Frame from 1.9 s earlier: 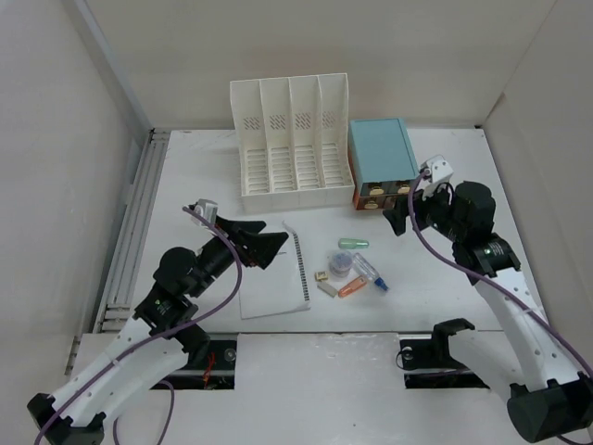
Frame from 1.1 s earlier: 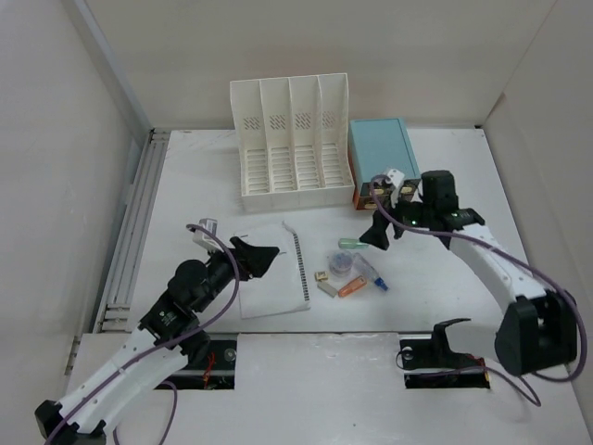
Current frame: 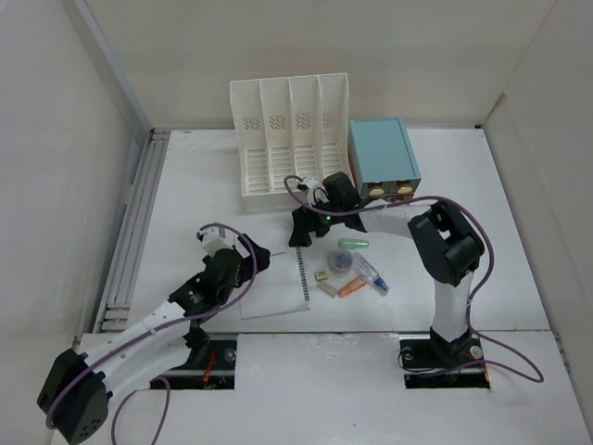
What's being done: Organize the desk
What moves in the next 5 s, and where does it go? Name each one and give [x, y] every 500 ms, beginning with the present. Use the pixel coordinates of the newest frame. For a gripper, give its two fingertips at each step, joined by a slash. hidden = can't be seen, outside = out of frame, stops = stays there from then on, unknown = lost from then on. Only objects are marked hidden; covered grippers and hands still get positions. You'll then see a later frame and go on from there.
white spiral notebook: [271, 272] [271, 270] [271, 268] [281, 239] [286, 231] [289, 237] [297, 251] [298, 238] [282, 177] [269, 126] [276, 126]
clear bottle with blue cap: [371, 273] [371, 273] [371, 273] [372, 273] [380, 268] stops
small yellow eraser: [321, 275] [321, 275] [321, 275] [327, 262] [333, 252] [334, 250] hidden hidden hidden [334, 250] [334, 250]
robot's left gripper: [242, 263]/[267, 250] [240, 274]/[263, 258] [241, 272]/[266, 257] [237, 251]/[263, 234] [242, 259]/[269, 248] [254, 243]/[279, 244] [286, 250]/[292, 255] [288, 240]/[290, 241] [274, 153]/[277, 152] [269, 140]/[273, 140] [275, 138]/[278, 138]
robot's right gripper: [289, 244]/[303, 231] [281, 247]/[293, 237] [283, 247]/[283, 247] [291, 223]/[291, 223] [301, 216]/[301, 216] [304, 225]/[304, 225] [309, 235]/[309, 235] [317, 235]/[304, 214] [366, 155]/[394, 125] [392, 149]/[414, 134] [391, 156]/[411, 141]

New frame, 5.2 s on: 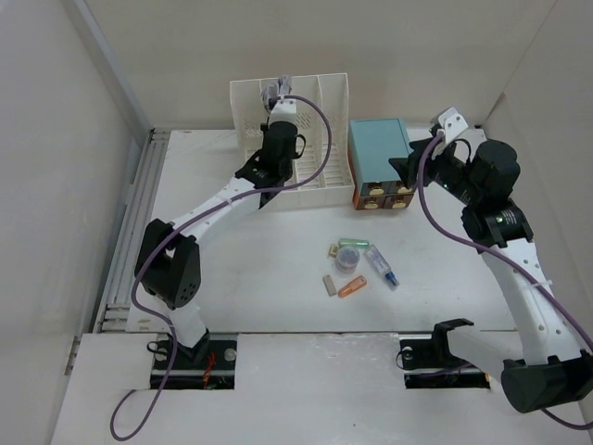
white spiral notebook: [278, 126] [281, 132] [284, 135] [279, 131] [282, 141] [277, 151] stops
robot's left gripper: [279, 133]/[282, 133] [285, 142]/[288, 142] [285, 141]/[288, 141] [280, 135]/[283, 135] [286, 147]/[289, 147] [271, 145]/[303, 141] [267, 130]/[288, 132] [289, 230]/[311, 233] [289, 234]/[309, 236] stops
robot's right gripper: [390, 157]/[409, 142] [387, 161]/[405, 146] [385, 165]/[403, 149] [384, 166]/[402, 150] [384, 166]/[402, 150] [384, 166]/[401, 150] [394, 169]/[406, 161] [381, 197]/[398, 191] [365, 205]/[381, 202] [363, 198]/[380, 196] [367, 193]/[379, 192]

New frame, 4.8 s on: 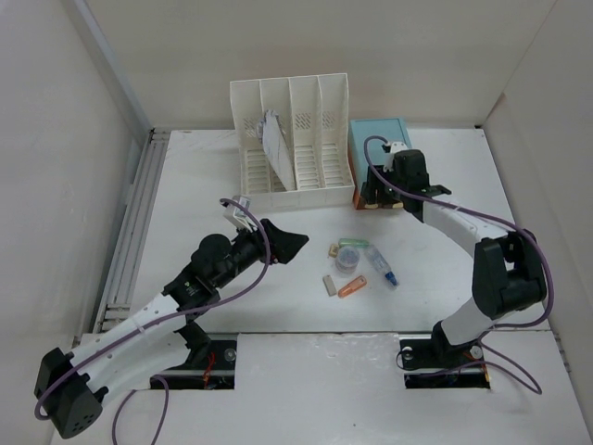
small translucent drawer with gold knob: [373, 176] [373, 180] [376, 196] [376, 197] [376, 197] [376, 197] [376, 197] [378, 202] stops
robot's left gripper: [287, 233]/[307, 236] [285, 234]/[305, 236] [285, 235]/[305, 238] [285, 235]/[305, 238] [286, 239]/[308, 242] [284, 238]/[306, 242] [280, 237]/[302, 241] [279, 234]/[301, 238] [276, 232]/[299, 237] [274, 231]/[297, 235] [283, 232]/[303, 236]
robot's right gripper: [363, 193]/[380, 192] [367, 196]/[380, 195] [369, 217]/[382, 214] [362, 228]/[383, 219] [365, 245]/[382, 229] [367, 241]/[385, 228] [363, 228]/[383, 215] [365, 236]/[385, 223] [365, 236]/[388, 229] [370, 229]/[394, 221] [379, 217]/[379, 217]

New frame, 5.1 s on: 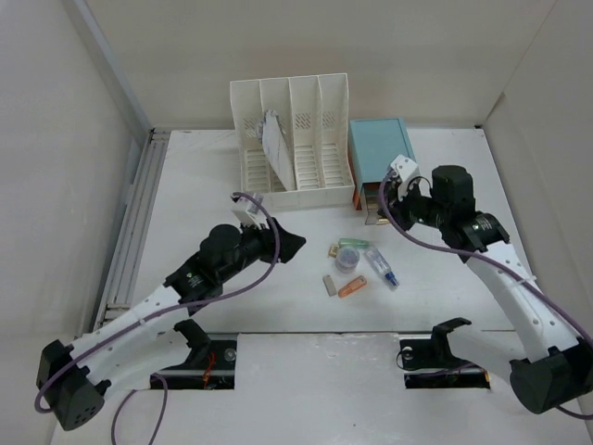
round clear jar of paper clips: [347, 259] [347, 259] [347, 259] hidden hidden hidden hidden hidden hidden hidden [380, 203]
robot's left gripper: [289, 236]/[304, 238] [300, 246]/[322, 252] [287, 247]/[307, 252] [284, 249]/[305, 254] stops
robot's right gripper: [377, 211]/[378, 210] [352, 261]/[350, 226] [344, 273]/[335, 244] [343, 266]/[337, 238] [350, 273]/[346, 246] [347, 268]/[345, 248] [341, 245]/[339, 221] [364, 198]/[376, 179] [373, 198]/[386, 181] [375, 203]/[390, 184] [378, 194]/[383, 188]

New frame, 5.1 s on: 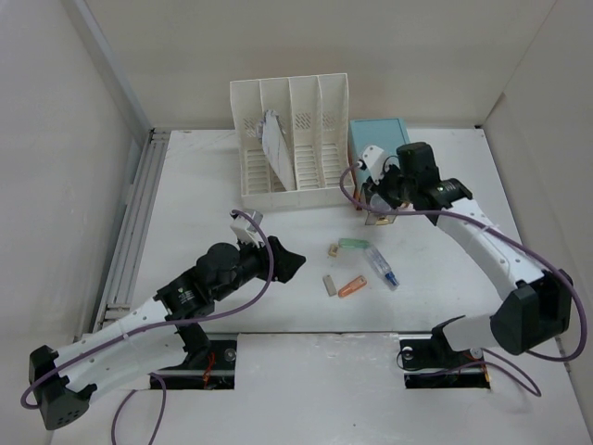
small translucent drawer with gold knob: [378, 204] [378, 202] [376, 192] [373, 176] stops
small translucent drawer with gold knob: hidden hidden hidden hidden hidden [401, 174] [401, 174] [401, 174] [402, 177] [407, 198] [408, 202]
robot's left gripper: [283, 251]/[304, 257] [283, 250]/[303, 257] [284, 250]/[304, 257] [287, 249]/[308, 255] [300, 251]/[320, 258] stops
robot's right gripper: [379, 192]/[380, 190] [374, 228]/[374, 228] [377, 217]/[377, 217] [378, 200]/[378, 200] [386, 204]/[404, 191] [393, 205]/[410, 200] [394, 195]/[414, 191] [398, 190]/[417, 188] [398, 191]/[411, 190] [405, 217]/[418, 215] [394, 222]/[419, 217]

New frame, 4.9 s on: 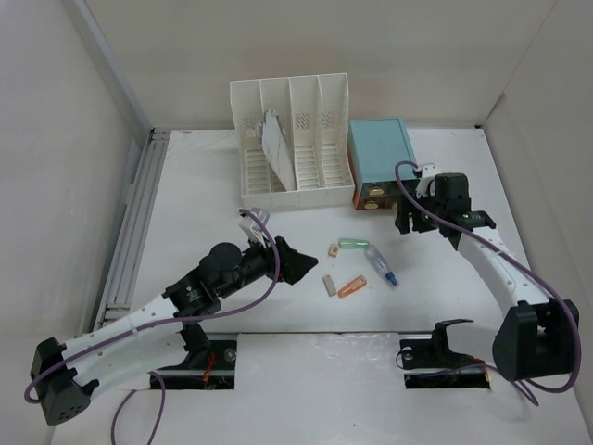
clear bottle with blue cap: [382, 266] [382, 266] [382, 266] [382, 266] [382, 266] [382, 268] [381, 267] [375, 237] [377, 200] [391, 187] [407, 184]
robot's left gripper: [297, 251]/[316, 258] [296, 252]/[316, 260] [295, 251]/[315, 259] [292, 250]/[312, 258] [287, 250]/[306, 258] [284, 251]/[303, 259] [281, 251]/[301, 260] [283, 252]/[303, 260] [286, 249]/[306, 257] stops
robot's right gripper: [396, 222]/[419, 218] [386, 214]/[406, 201] [356, 247]/[368, 230] [367, 248]/[381, 231] [367, 259]/[381, 243] [367, 265]/[378, 251] [369, 265]/[375, 257] [357, 232]/[361, 223] [378, 202]/[379, 190] [387, 195]/[387, 182] [395, 192]/[396, 181]

